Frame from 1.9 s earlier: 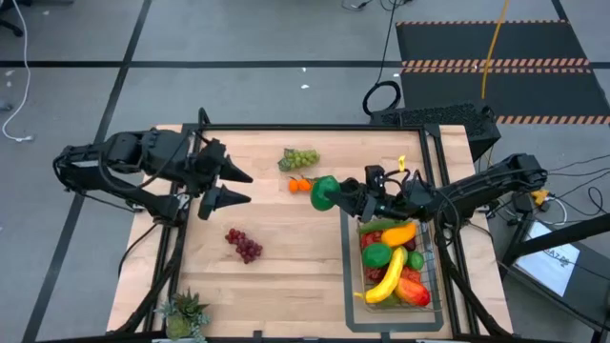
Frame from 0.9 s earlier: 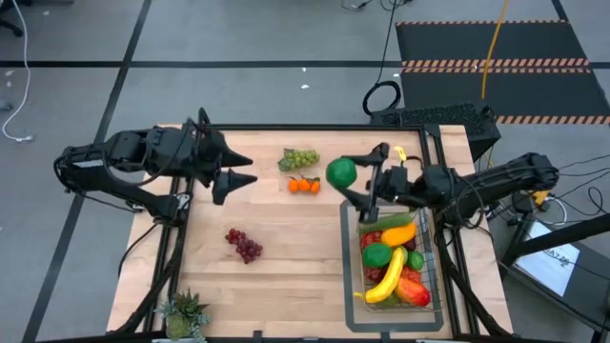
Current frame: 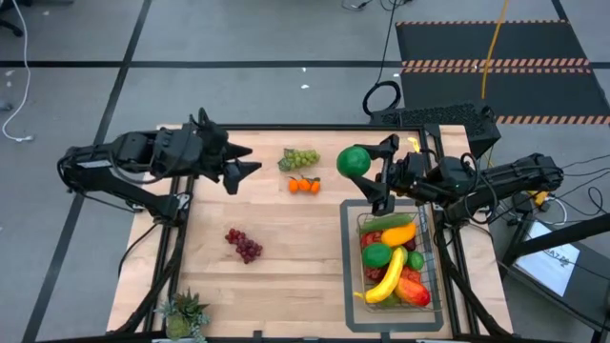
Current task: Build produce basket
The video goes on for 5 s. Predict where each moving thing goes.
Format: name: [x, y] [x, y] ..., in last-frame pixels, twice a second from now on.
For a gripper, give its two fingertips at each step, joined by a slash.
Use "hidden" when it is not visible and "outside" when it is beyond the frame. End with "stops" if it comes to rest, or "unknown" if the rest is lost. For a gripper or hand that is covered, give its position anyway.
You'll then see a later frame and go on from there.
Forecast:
dark green avocado: [354, 162] [352, 163] [345, 173] [341, 184] [352, 201] [373, 223] [394, 246] [409, 258] [422, 270] [425, 282] [424, 278]
robot's left gripper: [253, 151]/[263, 164] [261, 158]/[270, 172] [262, 164]/[269, 180] [261, 173]/[267, 189] [258, 174]/[264, 191] [258, 173]/[265, 188] [258, 166]/[268, 176] [270, 169]/[281, 177] [287, 177]/[298, 185] [289, 174]/[300, 183] [287, 152]/[299, 163]
robot's right gripper: [350, 172]/[354, 147] [351, 169]/[351, 149] [344, 173]/[340, 164] [338, 177]/[336, 180] [338, 200]/[336, 202] [353, 225]/[351, 224] [387, 246]/[386, 243] [414, 271]/[419, 261] [414, 280]/[422, 268] [419, 288]/[427, 272] [406, 268]/[415, 261]

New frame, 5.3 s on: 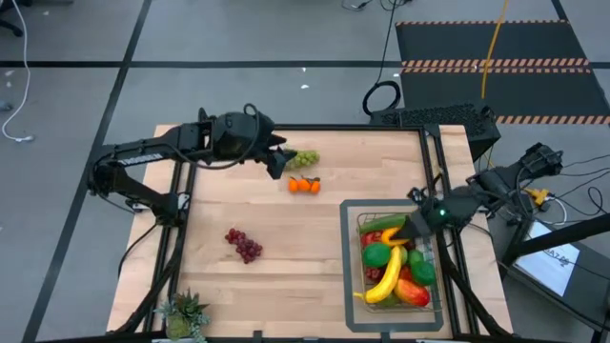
cluster of three small oranges: [304, 185] [304, 185] [304, 185] [304, 185] [304, 185] [304, 185] [305, 185] [307, 183] [311, 175] [321, 157] [333, 141]
robot's left gripper: [287, 141]/[297, 153] [282, 126]/[291, 140] [293, 138]/[299, 153] [297, 164]/[305, 175] [300, 173]/[302, 187] [303, 175]/[303, 192] [305, 178]/[304, 190] [305, 181]/[304, 188] [306, 172]/[307, 180] [315, 151]/[318, 158] [329, 137]/[332, 143]
robot's right gripper: [390, 241]/[397, 240] [373, 173]/[378, 181] [376, 133]/[381, 141] [375, 135]/[379, 140] [371, 146]/[373, 149] [375, 152]/[375, 153] [377, 151]/[376, 153] [377, 151]/[376, 152] [376, 151]/[377, 151] [377, 150]/[378, 146] [378, 148]/[379, 141]

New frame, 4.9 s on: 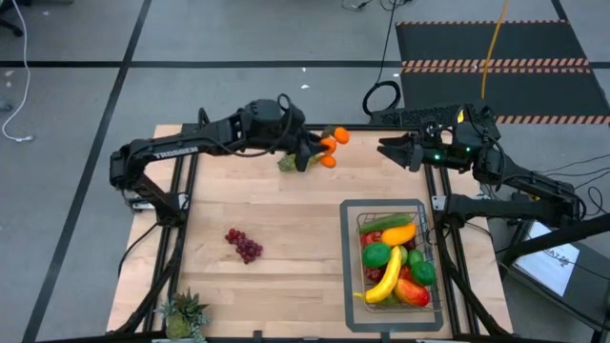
cluster of three small oranges: [331, 146] [344, 120] [340, 110] [340, 110] [342, 112] [344, 114] [346, 119] [347, 133] [348, 141] [348, 143] [349, 146]
robot's left gripper: [325, 141]/[328, 147] [337, 119]/[338, 124] [335, 108]/[335, 108] [335, 108]/[335, 110] [335, 107]/[337, 116] [335, 108]/[338, 122] [336, 112]/[339, 126] [339, 125]/[341, 137] [341, 137]/[341, 146] stops
robot's right gripper: [378, 147]/[379, 141] [378, 149]/[378, 141] [380, 138]/[380, 135] [380, 134]/[380, 135] [379, 139]/[380, 134] [381, 134]/[381, 131] [387, 125]/[380, 130] [389, 132]/[382, 122] [384, 146]/[375, 129] [368, 148]/[351, 134] [362, 144]/[347, 134]

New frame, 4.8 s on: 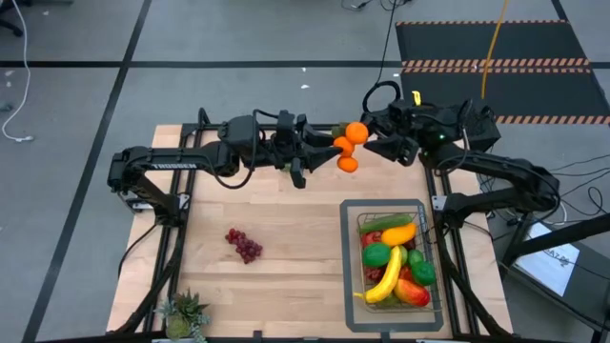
cluster of three small oranges: [349, 146] [349, 146] [350, 139] [352, 135] [355, 137] [373, 152] [388, 177] [392, 213] [406, 244] [414, 250] [414, 249]
robot's left gripper: [342, 140]/[342, 149] [342, 140]/[343, 149] [342, 140]/[342, 150] [342, 143]/[343, 152] [313, 131]/[319, 147] [288, 148]/[295, 159] [283, 170]/[290, 177] [285, 179]/[291, 185] [285, 180]/[290, 187] [285, 182]/[290, 189] [274, 193]/[280, 200]
robot's right gripper: [364, 143]/[348, 132] [360, 146]/[349, 137] [352, 143]/[352, 142] [351, 142]/[351, 142] [360, 144]/[360, 143] [384, 156]/[384, 156] [404, 183]/[404, 183] [416, 216]/[416, 216] [422, 252]/[422, 252] [436, 244]/[436, 244] [427, 249]/[430, 246]

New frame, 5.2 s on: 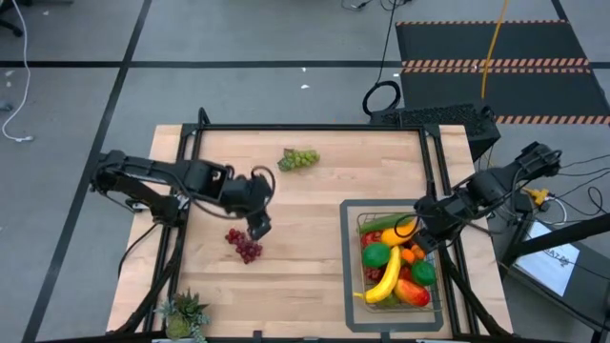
bunch of red grapes: [244, 246] [244, 246] [244, 246] [244, 246] [244, 246] [244, 246] [244, 246] [244, 246] [244, 245] [250, 244] [256, 243]
robot's left gripper: [265, 209]/[271, 218] [255, 236]/[256, 251] [250, 243]/[248, 254] [253, 244]/[251, 252] [252, 245]/[252, 247] [257, 239]/[256, 248] [256, 246]/[256, 247] [252, 239]/[251, 249] [252, 240]/[252, 244] [253, 243]/[253, 243] [266, 237]/[266, 237]
robot's right gripper: [424, 250]/[431, 245] [419, 239]/[427, 232] [415, 233]/[422, 226] [414, 232]/[422, 225] [413, 231]/[421, 224] stops

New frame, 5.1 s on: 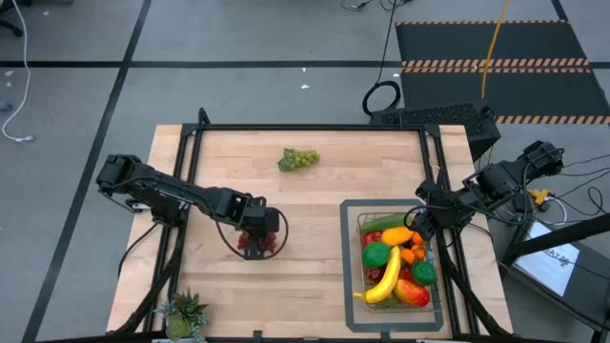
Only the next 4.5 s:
bunch of red grapes: [257, 243] [292, 227] [300, 206] [305, 203] [315, 197] [315, 191] [325, 192] [318, 194] [309, 207] [299, 217]
robot's left gripper: [268, 236]/[268, 236] [290, 219]/[290, 219] [302, 194]/[302, 194] [304, 194]/[304, 194] [308, 182]/[308, 182] [309, 179]/[309, 179] [317, 180]/[317, 180] [318, 180]/[318, 180] [318, 180]/[318, 180] [298, 193]/[298, 193]
robot's right gripper: [409, 229]/[417, 221] [382, 206]/[387, 197] [345, 199]/[348, 186] [315, 197]/[317, 181] [317, 190]/[319, 177] [332, 172]/[336, 159] [332, 175]/[335, 162] [324, 189]/[325, 177] [315, 189]/[315, 181] [328, 194]/[329, 188]

